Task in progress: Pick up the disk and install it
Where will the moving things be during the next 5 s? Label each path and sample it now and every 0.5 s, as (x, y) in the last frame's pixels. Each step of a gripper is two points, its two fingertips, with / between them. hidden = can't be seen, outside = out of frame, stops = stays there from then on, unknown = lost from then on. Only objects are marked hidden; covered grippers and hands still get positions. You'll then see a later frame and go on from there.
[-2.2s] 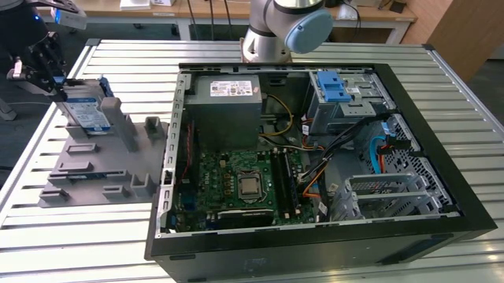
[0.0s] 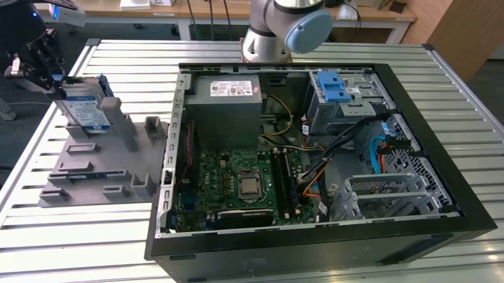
hard disk in blue caddy: (86, 105) (85, 104) (84, 103) (84, 101) (83, 100) (82, 99) stops
gripper: (66, 90)/(61, 99) (65, 88)/(60, 98) (64, 87)/(59, 96) (63, 86)/(58, 95) (62, 84)/(57, 94) (62, 84)/(57, 93) stops

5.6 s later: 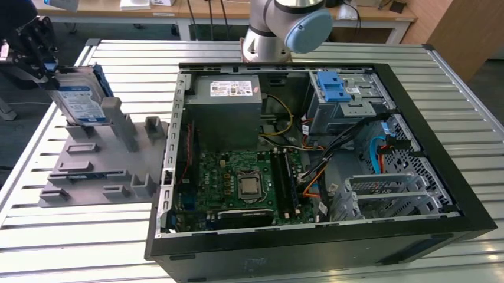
gripper: (60, 80)/(55, 90) (59, 80)/(54, 90) (59, 79)/(53, 88) (58, 78)/(53, 88) (58, 77)/(52, 87) (57, 76)/(52, 86) (56, 75)/(51, 85) (55, 74)/(50, 84) stops

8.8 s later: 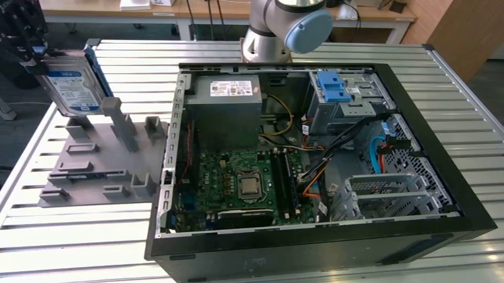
gripper: (50, 66)/(44, 75) (49, 65)/(44, 74) (49, 64)/(43, 73) (48, 63)/(42, 73) (48, 62)/(42, 72) (47, 62)/(41, 71) (47, 61)/(41, 70) (46, 60)/(40, 70) stops

